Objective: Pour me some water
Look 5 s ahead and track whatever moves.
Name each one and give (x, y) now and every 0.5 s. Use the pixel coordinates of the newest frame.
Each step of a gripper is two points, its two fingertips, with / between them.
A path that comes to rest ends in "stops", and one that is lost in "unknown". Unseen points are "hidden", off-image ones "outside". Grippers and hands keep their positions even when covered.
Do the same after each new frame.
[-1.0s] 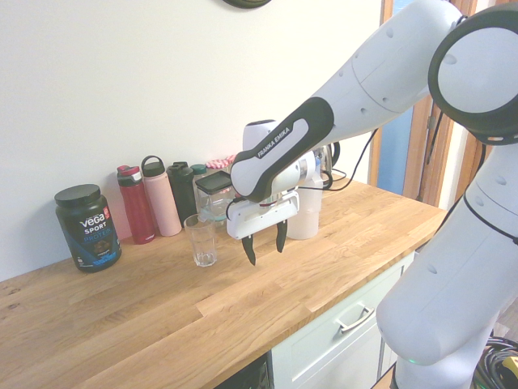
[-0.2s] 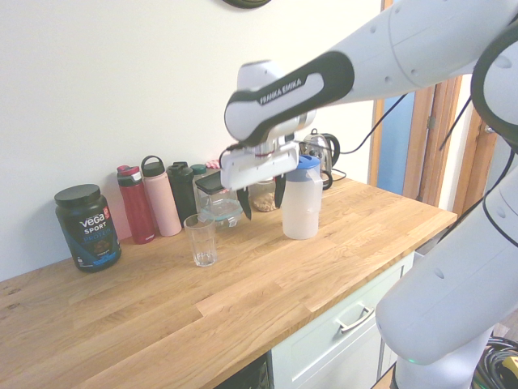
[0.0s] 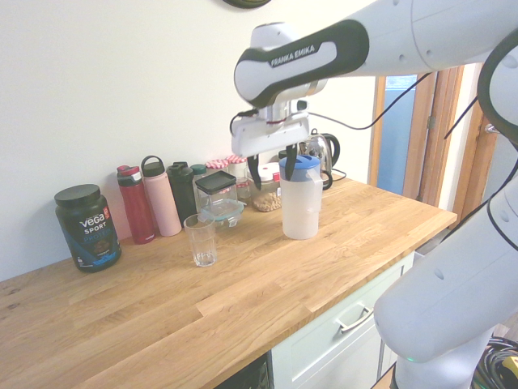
translucent pitcher with blue lid: (301, 198) (301, 198) (301, 198) (301, 198) (301, 198) (298, 191) (295, 184) (290, 177) (271, 185) (252, 194) (247, 204)
robot gripper with black fingers: (259, 190)/(288, 180) (299, 171)/(325, 164) (302, 188)/(326, 179) (303, 194)/(325, 185) (308, 194)/(322, 187) (310, 186)/(320, 180) (311, 176)/(318, 172) (311, 168)/(315, 164) (290, 171)/(292, 166) (268, 174)/(269, 169) (258, 183)/(260, 178)

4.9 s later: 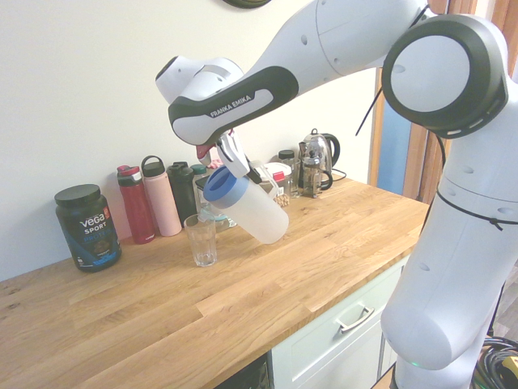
translucent pitcher with blue lid: (247, 204) (248, 205) (245, 203) (246, 201) (248, 204) (248, 203) (252, 184) (282, 173) (290, 178) (297, 185) (304, 193)
robot gripper with black fingers: (258, 183)/(260, 178) (256, 185)/(257, 180) (249, 183)/(251, 176) (247, 181)/(249, 175) (250, 184)/(252, 178) (250, 183)/(252, 178) (264, 162)/(266, 157) (298, 157)/(303, 153) (305, 168)/(313, 164) (311, 177)/(319, 172) (317, 186)/(326, 179)

